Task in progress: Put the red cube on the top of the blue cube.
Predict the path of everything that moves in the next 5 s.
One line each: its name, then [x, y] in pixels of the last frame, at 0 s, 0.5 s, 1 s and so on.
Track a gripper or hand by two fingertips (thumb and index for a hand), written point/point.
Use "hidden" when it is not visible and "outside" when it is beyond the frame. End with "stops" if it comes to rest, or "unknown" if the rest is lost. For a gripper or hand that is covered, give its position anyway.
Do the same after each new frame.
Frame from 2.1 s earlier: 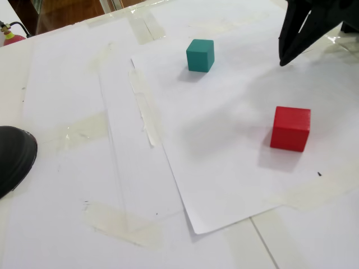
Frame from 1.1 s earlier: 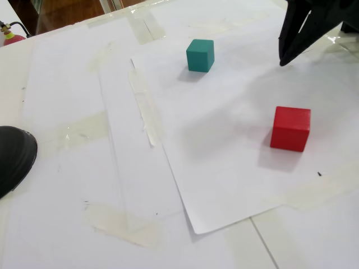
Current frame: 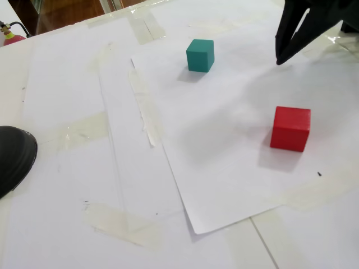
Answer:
gripper: [278, 62]/[278, 62] [282, 28]/[282, 28] [304, 10]/[304, 10] outside outside [345, 79]/[345, 79] [313, 102]/[311, 101] [296, 120]/[294, 120] [296, 123]/[273, 119] [332, 108]/[275, 101] [334, 127]/[269, 118]

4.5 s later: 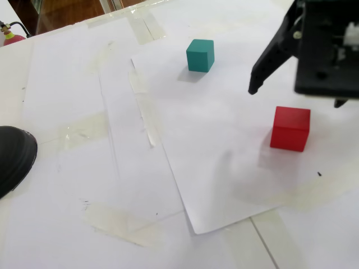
red cube: [291, 129] [291, 129] [291, 129] [292, 129] [297, 130] [302, 131] [300, 113] [288, 68] [271, 28] [239, 20] [213, 24]
gripper: [332, 108]/[275, 101] [334, 127]/[269, 118] [325, 135]/[270, 126] [320, 137]/[276, 130] [317, 142]/[280, 135] [317, 142]/[291, 137] [324, 135]/[301, 131] [320, 80]/[298, 78] [284, 43]/[266, 41] [255, 32]/[239, 30] [226, 39]/[211, 37]

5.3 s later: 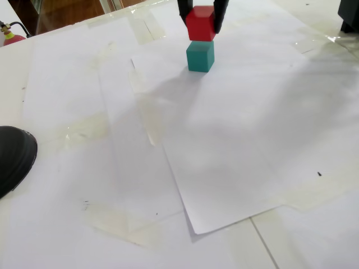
red cube: [201, 24] [199, 30] [198, 33] [197, 34] stops
gripper: [214, 37]/[200, 35] [213, 43]/[200, 42] [209, 46]/[195, 45] [206, 47]/[193, 46] [207, 48]/[189, 45] [219, 48]/[187, 45] [231, 18]/[195, 15] outside outside outside outside

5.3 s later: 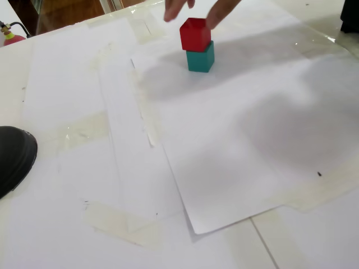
red cube: [195, 35] [175, 44] [197, 56] [201, 59] stops
teal blue cube: [200, 55] [200, 55] [219, 64] [273, 82] stops
human hand: [210, 26]/[168, 19] [187, 38]/[172, 31] [213, 44]/[195, 44] [217, 52]/[197, 46] outside outside outside outside outside outside outside
gripper: outside [301, 2]/[301, 2] [301, 3]/[301, 3] [301, 5]/[301, 5] [299, 7]/[299, 7] [299, 9]/[299, 9] outside outside [241, 14]/[232, 9] [227, 39]/[205, 28] [216, 56]/[195, 44]

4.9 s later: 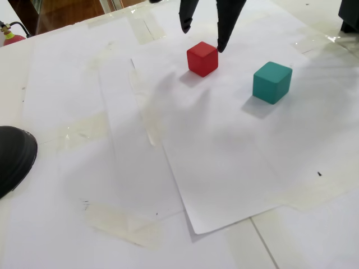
red cube: [203, 59] [203, 59] [203, 59] [203, 59] [204, 60] [207, 62] [217, 49] [238, 31] [272, 19] [287, 35] [283, 40]
gripper: [217, 54]/[195, 42] [213, 62]/[193, 50] [209, 69]/[190, 57] [213, 74]/[195, 62] [214, 75]/[200, 66] [215, 75]/[205, 69] [224, 78]/[214, 72] [242, 39]/[230, 33] [287, 34]/[270, 28] [295, 52]/[279, 46] [292, 56]/[276, 49]

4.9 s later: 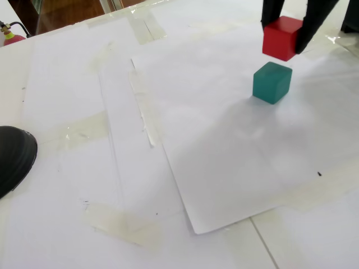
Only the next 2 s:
red cube: [283, 38] [280, 48] [277, 58] stops
gripper: [293, 55]/[277, 48] [286, 67]/[271, 60] [286, 75]/[271, 67] [284, 76]/[266, 67] [292, 84]/[260, 66]

